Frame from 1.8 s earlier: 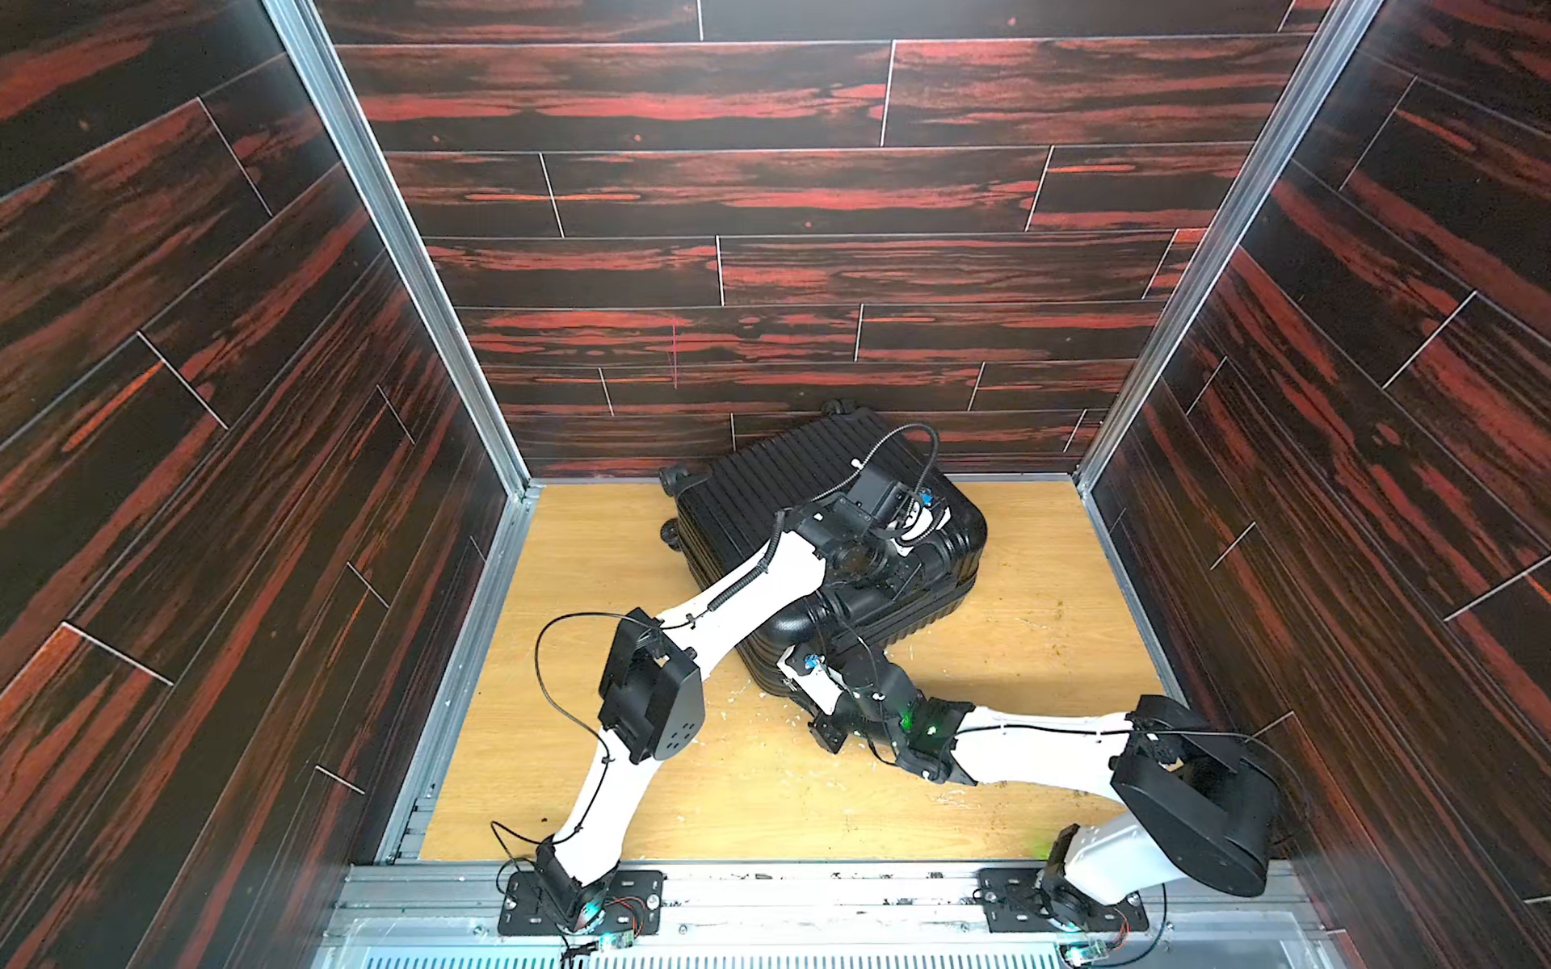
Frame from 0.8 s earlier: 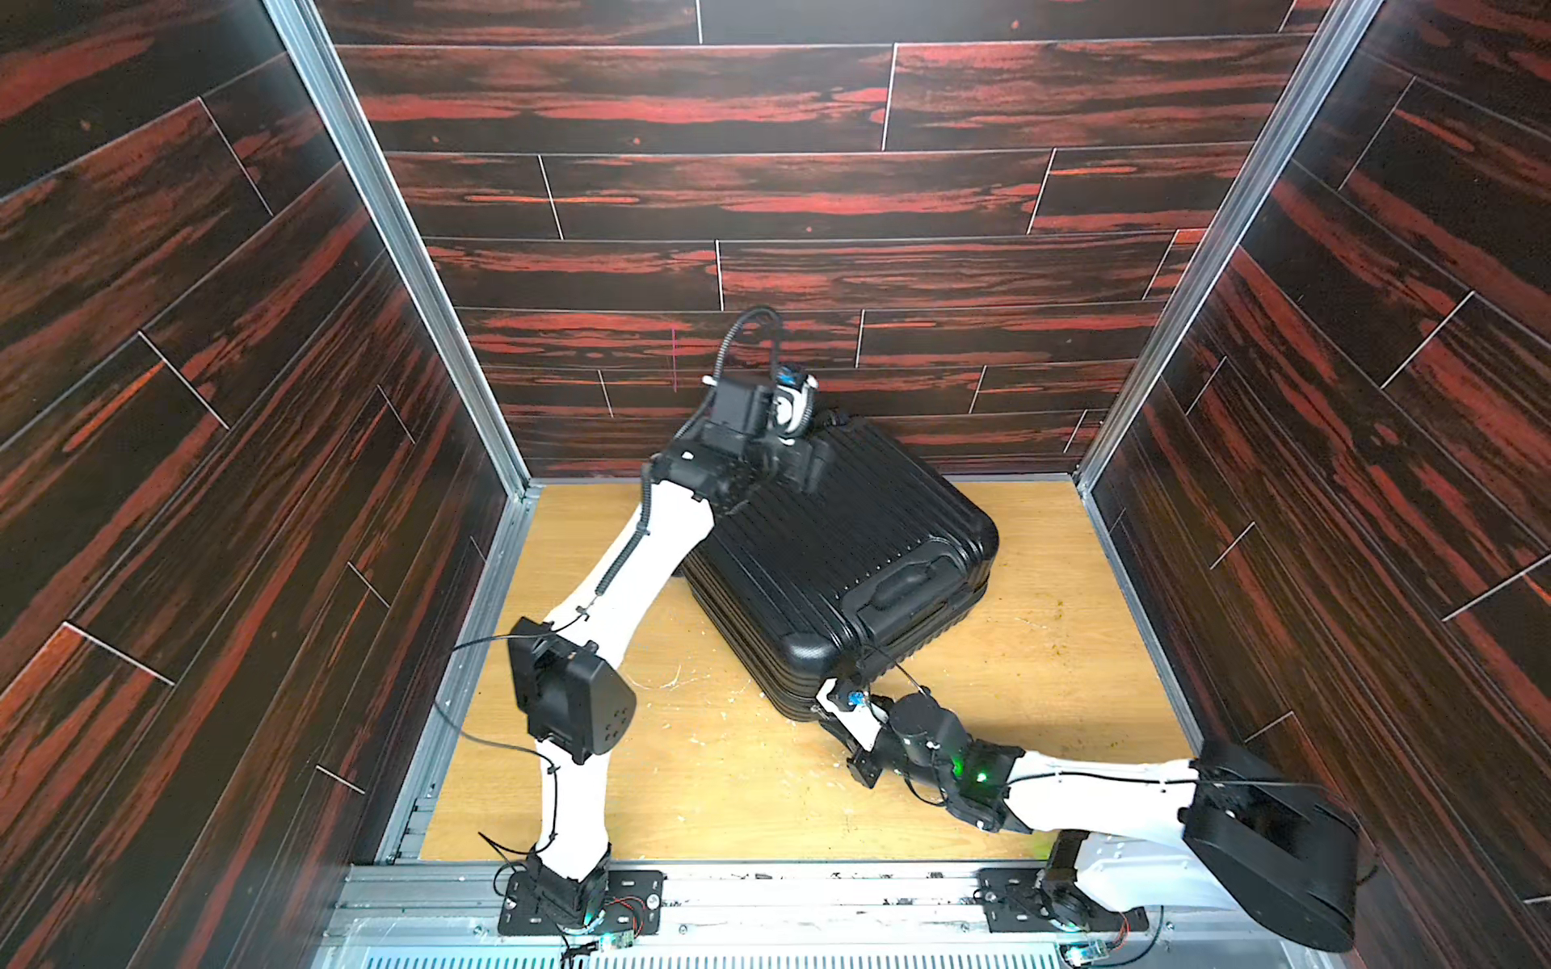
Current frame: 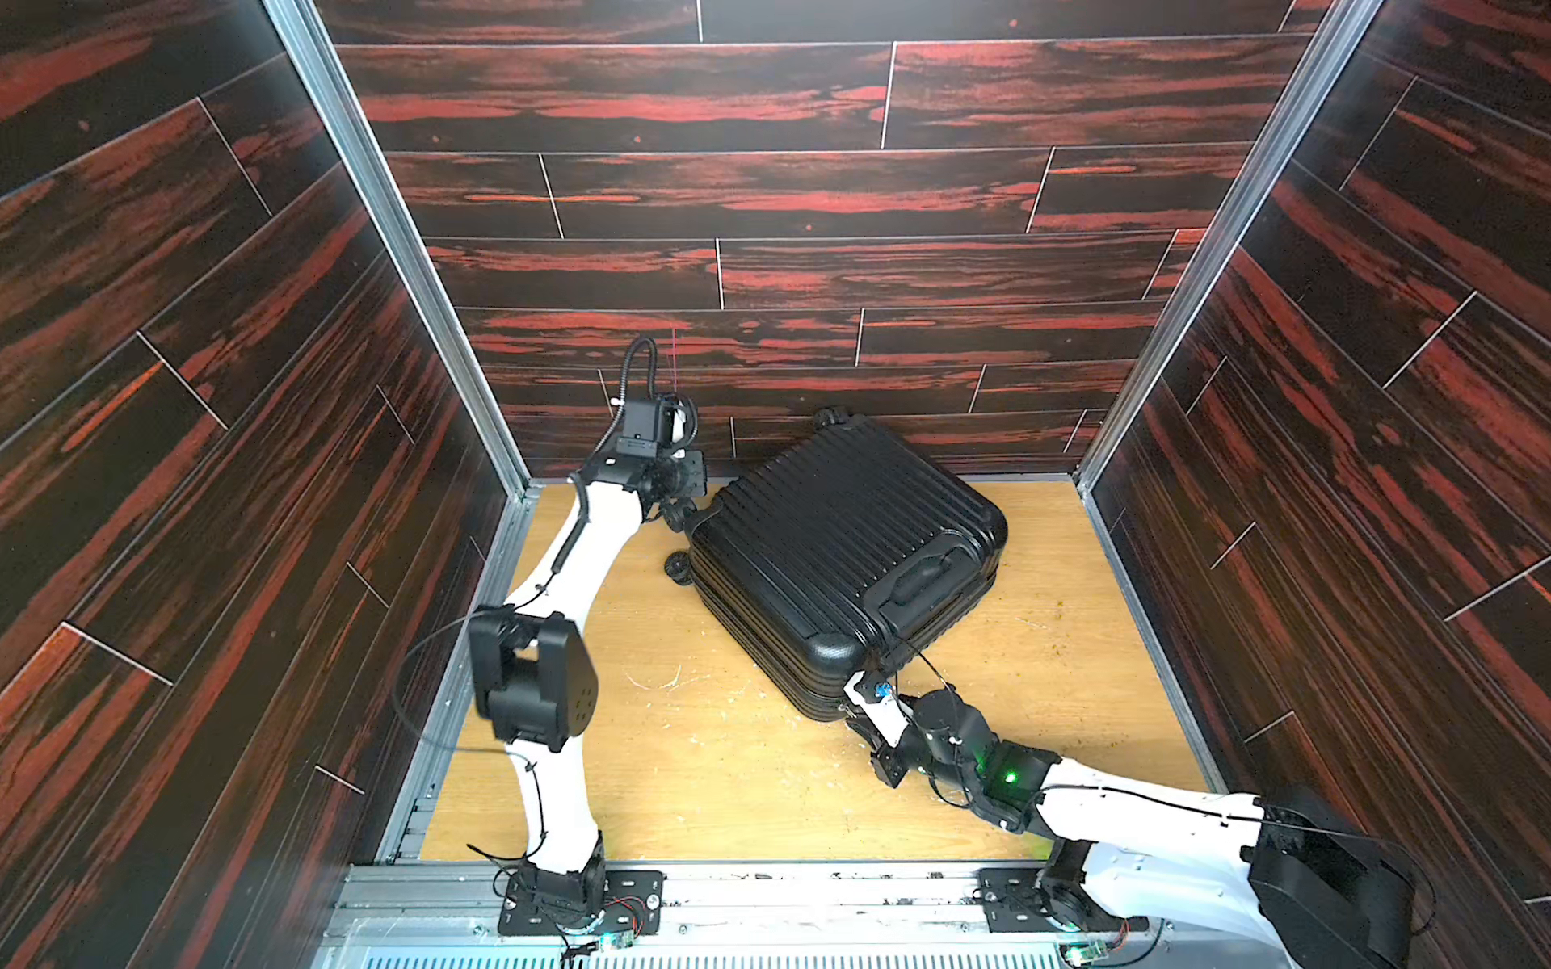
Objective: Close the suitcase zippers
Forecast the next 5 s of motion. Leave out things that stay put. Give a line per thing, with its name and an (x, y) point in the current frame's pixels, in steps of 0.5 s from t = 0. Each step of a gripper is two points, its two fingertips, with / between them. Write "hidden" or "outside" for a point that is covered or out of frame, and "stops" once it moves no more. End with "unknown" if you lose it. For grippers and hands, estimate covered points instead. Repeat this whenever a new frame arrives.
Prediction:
black hard-shell suitcase: (843, 564) (840, 564) (792, 562) (756, 565) (731, 571) stops
left gripper: (688, 504)/(703, 482) (693, 515)/(710, 498) (654, 564)/(674, 547) (641, 616)/(658, 592) (648, 649)/(662, 613) (696, 682)/(716, 649) (777, 660)/(797, 638) (798, 651)/(815, 633) (811, 653)/(828, 637) (825, 649)/(842, 632) (838, 644)/(856, 625)
right gripper: (848, 719)/(858, 712) (850, 719)/(860, 711) (877, 705)/(887, 698) (875, 686)/(884, 679) (864, 667)/(872, 660) stops

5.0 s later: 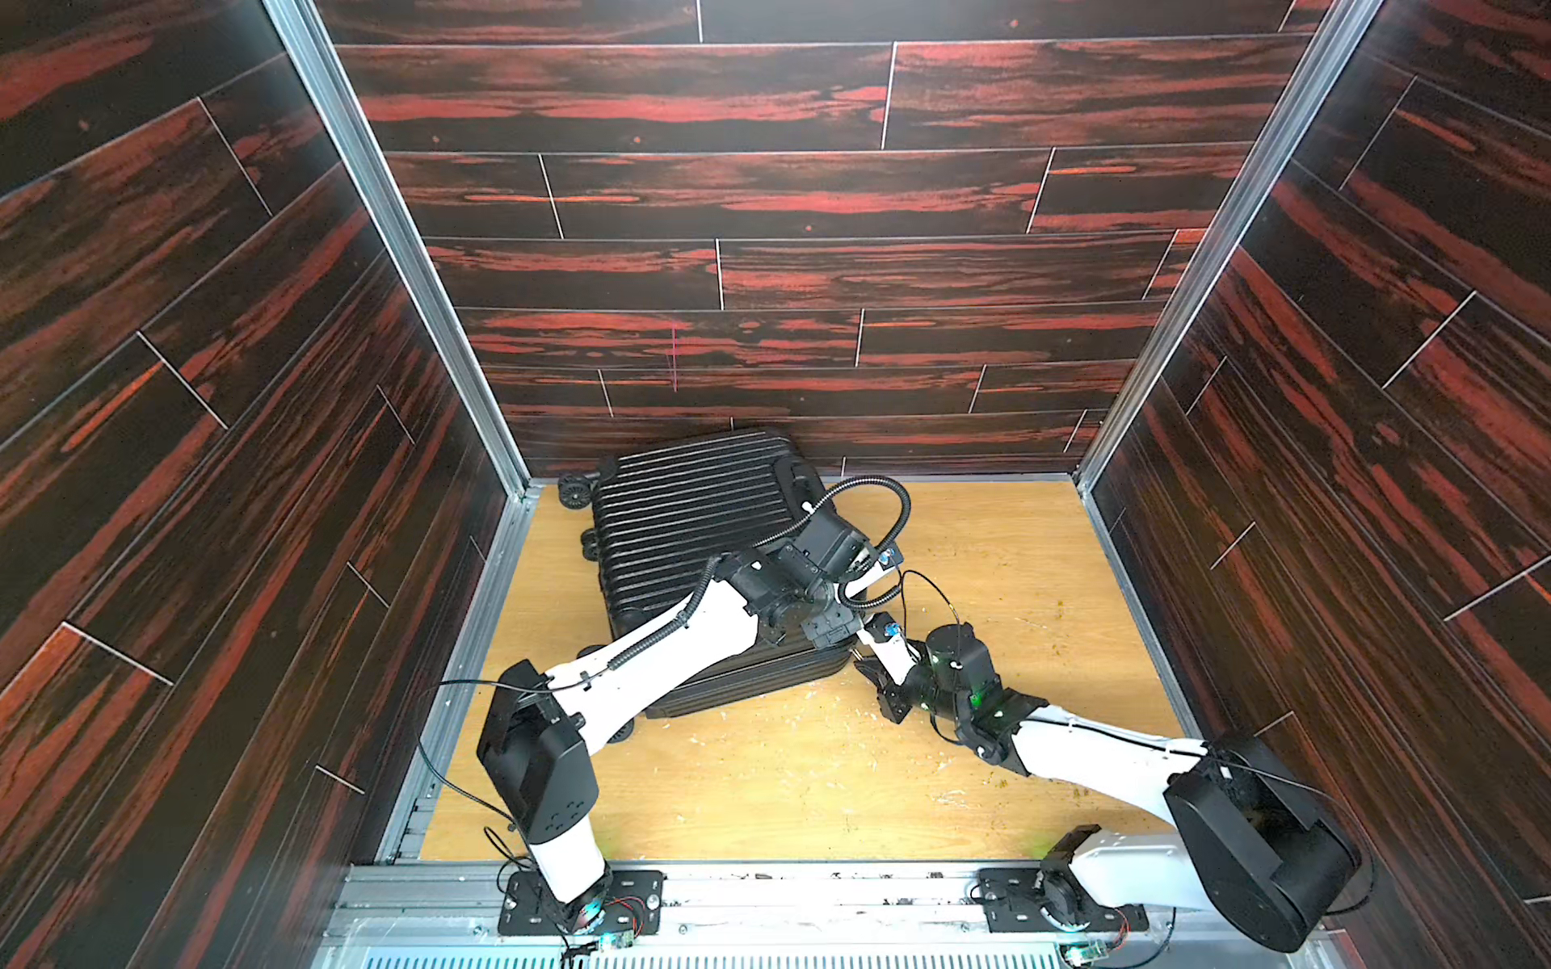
black hard-shell suitcase: (720, 572) (720, 572) (722, 572) (725, 572) (727, 572) (751, 564) (772, 566) (774, 568) (763, 569) stops
left gripper: (838, 644)/(856, 625) (838, 640)/(858, 618) (689, 607)/(711, 563) (606, 664)/(620, 637) (616, 673)/(628, 644) (632, 659)/(642, 627) (669, 662)/(675, 631) (694, 680)/(702, 649) (712, 706)/(725, 676) (725, 723)/(742, 694) (732, 725)/(749, 696)

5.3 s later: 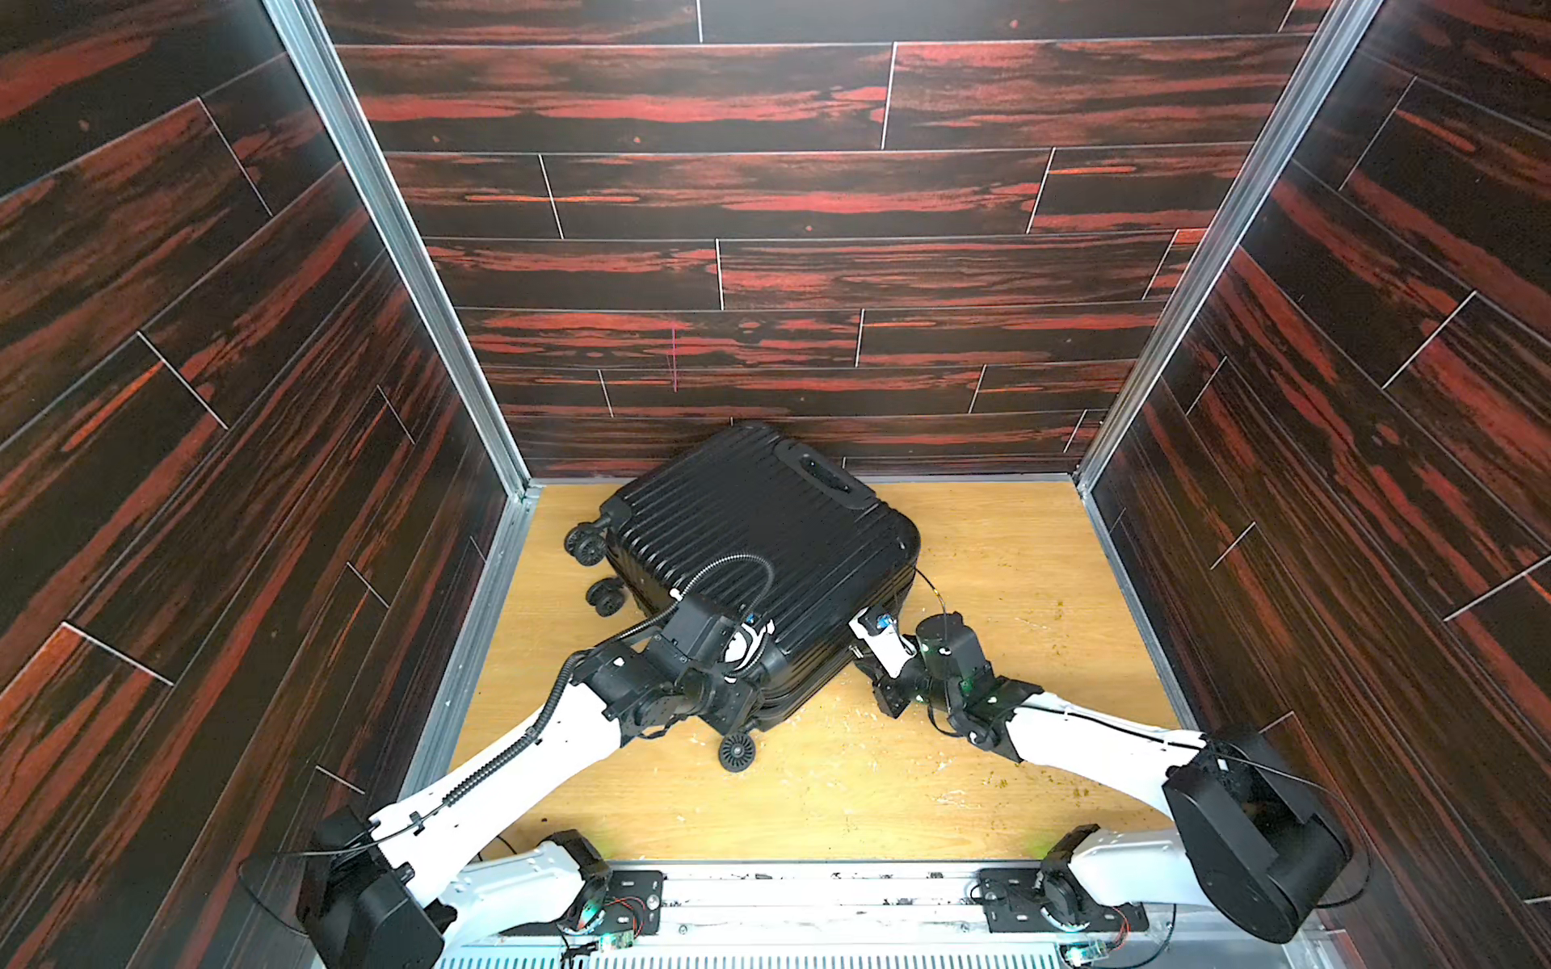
black hard-shell suitcase: (756, 569) (767, 556) (774, 547) stops
left gripper: (737, 727)/(754, 698) (772, 701)/(787, 672) (793, 688)/(808, 658) (800, 681)/(813, 652) (802, 678)/(814, 649) (802, 680)/(816, 651) (784, 679)/(799, 643) (617, 607)/(688, 603) (544, 627)/(621, 625) (584, 631)/(618, 621) (606, 616)/(634, 606)
right gripper: (853, 661)/(863, 654) (829, 680)/(839, 672) (817, 687)/(827, 680) (813, 685)/(822, 678) (812, 683)/(822, 676) (810, 696)/(822, 688) (835, 696)/(849, 686) (929, 625)/(945, 625) (993, 600)/(1006, 609) (1017, 600)/(1017, 624) (1013, 591)/(1006, 627)

